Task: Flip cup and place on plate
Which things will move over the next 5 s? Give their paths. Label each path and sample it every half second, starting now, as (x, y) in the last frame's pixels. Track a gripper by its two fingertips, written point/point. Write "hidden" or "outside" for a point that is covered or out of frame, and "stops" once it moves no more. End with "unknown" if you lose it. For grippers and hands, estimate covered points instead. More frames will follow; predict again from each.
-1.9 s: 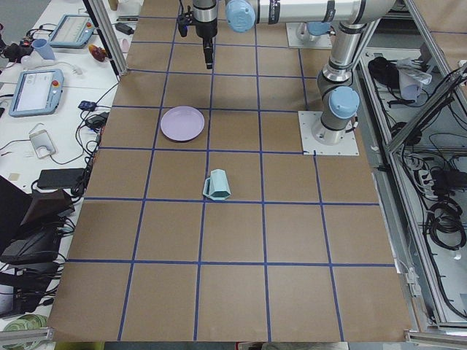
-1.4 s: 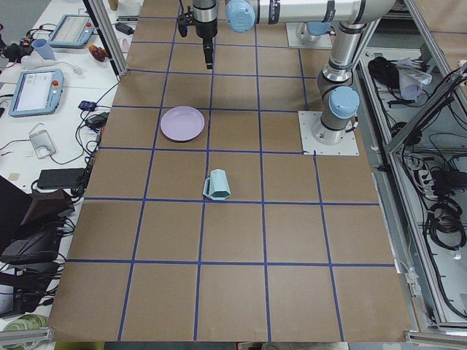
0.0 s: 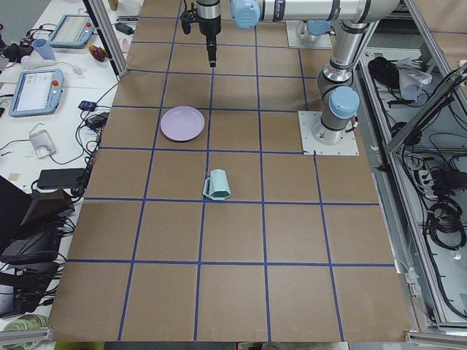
robot's left gripper: (213, 67)/(212, 53) (212, 69)/(211, 54) (209, 77)/(208, 62) (210, 97)/(205, 80) (210, 115)/(205, 97) (210, 136)/(207, 116) (216, 163)/(213, 140) (218, 182)/(216, 159) (217, 197)/(217, 174) stops

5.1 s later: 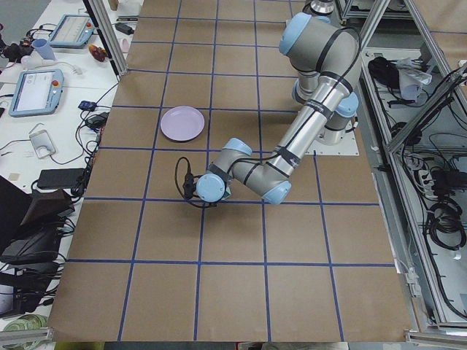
mint green faceted cup: (217, 185) (216, 186) (216, 187) (215, 187) (209, 185) (197, 176) (186, 155) (175, 131) (168, 114) (171, 114) (174, 115)
robot's left gripper: (214, 197)/(214, 175) (216, 195)/(216, 175) (215, 191)/(214, 176) (212, 184)/(212, 177) (209, 179)/(209, 176) (201, 171)/(201, 168) (183, 145)/(184, 144) (172, 115)/(173, 114) (174, 108)/(175, 107) (177, 109)/(178, 107) (179, 110)/(180, 109)

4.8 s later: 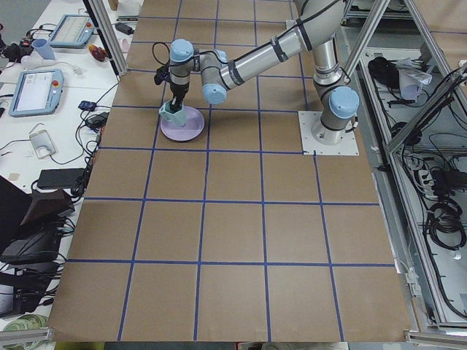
robot's left gripper: (178, 109)/(179, 108) (182, 111)/(182, 110) (181, 114)/(184, 107) (181, 109)/(186, 95) (182, 96)/(186, 80) (190, 88)/(192, 72) (197, 73)/(197, 58) (206, 66)/(206, 52) (211, 66)/(211, 51) stops

